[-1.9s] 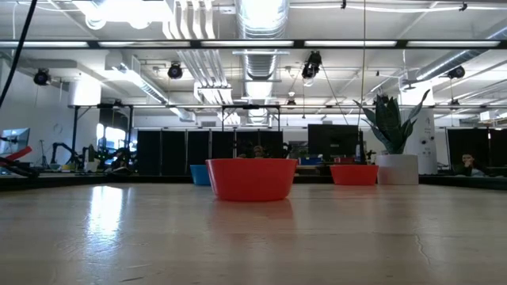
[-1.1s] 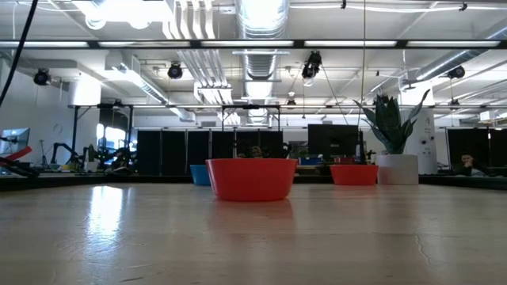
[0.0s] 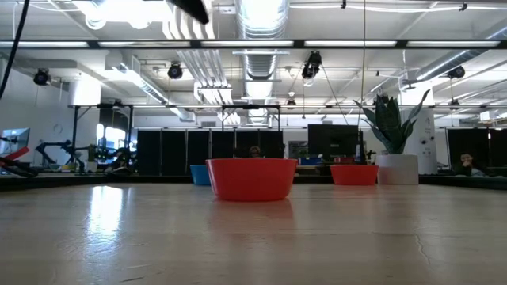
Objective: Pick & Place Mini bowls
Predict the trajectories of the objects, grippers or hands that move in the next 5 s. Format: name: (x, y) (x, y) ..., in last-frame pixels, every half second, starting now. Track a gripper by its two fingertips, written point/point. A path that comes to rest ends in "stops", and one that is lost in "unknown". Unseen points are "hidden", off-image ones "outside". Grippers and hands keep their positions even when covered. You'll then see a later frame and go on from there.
red mini bowl: (251, 179) (251, 179) (251, 179) (251, 179) (251, 179) (249, 178) (241, 170) (236, 173) (228, 151) (195, 89) hidden
robot's left gripper: (203, 18)/(203, 16) (176, 55)/(177, 54) (187, 95)/(188, 94) (209, 131)/(210, 131) (218, 154)/(220, 154) (219, 155)/(221, 154) (220, 165)/(223, 164) (223, 168)/(224, 168) (221, 143)/(221, 143) (189, 88)/(189, 88) (171, 31)/(171, 31)

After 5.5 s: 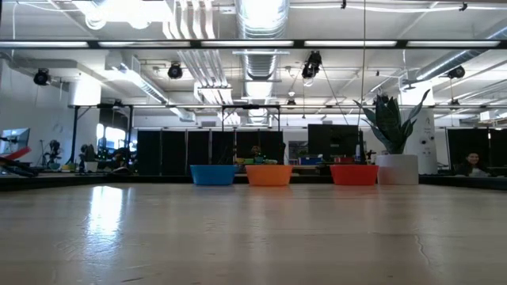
robot's right gripper: outside outside outside outside outside outside (339, 18)/(341, 19) (353, 79)/(354, 79) (356, 121)/(356, 120) (358, 152)/(357, 151) (361, 163)/(359, 162)

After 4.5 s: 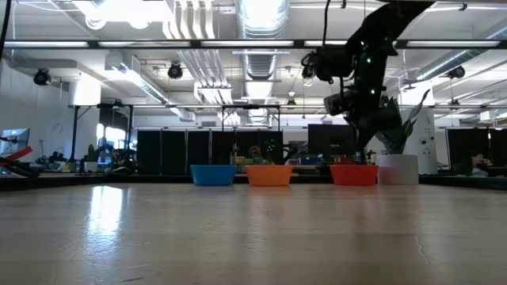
red mini bowl: (354, 175) (354, 175) (354, 175) (355, 175) (356, 175) (356, 175) (356, 175) (358, 175) (356, 161) (339, 125) (314, 85)
robot's right gripper: (358, 152)/(357, 151) (361, 163)/(359, 162) (361, 165)/(360, 164) (360, 167)/(359, 166) (353, 161)/(352, 160) (356, 164)/(355, 163) (360, 166)/(359, 166) (363, 180)/(362, 179) (358, 171)/(358, 171) (350, 130)/(350, 130) (324, 92)/(324, 92)

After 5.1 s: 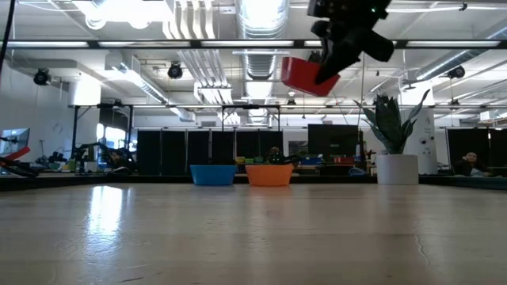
red mini bowl: (309, 77) (281, 75) (272, 61) (270, 55) (269, 55) (269, 56) (269, 54) (269, 51) stops
robot's left gripper: outside outside (223, 12)/(226, 11) (236, 26)/(240, 26) (239, 34)/(243, 33) (238, 38)/(243, 36) (238, 32)/(242, 29) (238, 32)/(243, 30) (230, 23)/(235, 20) (239, 16)/(243, 11) (234, 21)/(238, 17)
robot's right gripper: (317, 85)/(317, 85) (292, 87)/(292, 87) (284, 71)/(284, 71) (283, 67)/(283, 67) (283, 67)/(283, 67) (281, 66)/(281, 66) (282, 64)/(282, 64) stops

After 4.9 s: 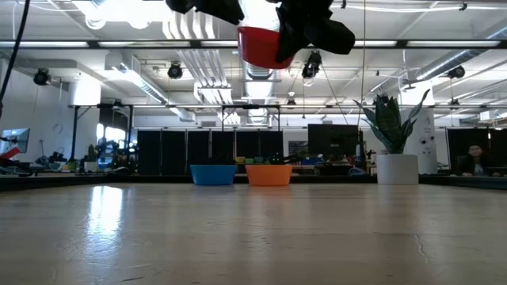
red mini bowl: (267, 48) (266, 48) (265, 51) (266, 51) (265, 50) (257, 51) (227, 35) hidden hidden hidden hidden
robot's left gripper: (234, 19)/(238, 16) (235, 22)/(239, 18) (235, 35)/(239, 32) (238, 41)/(242, 38) (240, 40)/(240, 40) (235, 42)/(235, 42) (211, 27)/(211, 27) outside outside outside outside
robot's right gripper: (279, 62)/(279, 62) (278, 62)/(278, 62) (277, 62)/(277, 62) (277, 62)/(277, 62) (276, 62)/(276, 61) (278, 59)/(274, 54) (290, 14)/(288, 11) outside outside outside outside

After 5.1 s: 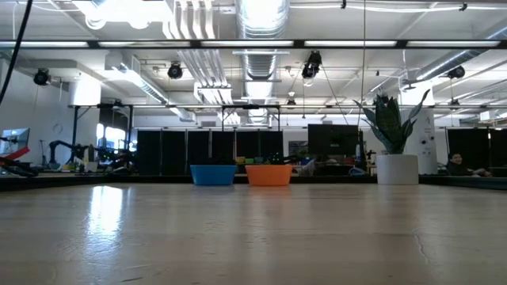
robot's right gripper: outside outside outside (314, 11)/(316, 13) (320, 69)/(324, 70) (309, 96)/(313, 98) (308, 118)/(313, 121) (299, 141)/(304, 142) (285, 158)/(289, 160) (290, 165)/(295, 166) (291, 163)/(295, 165)

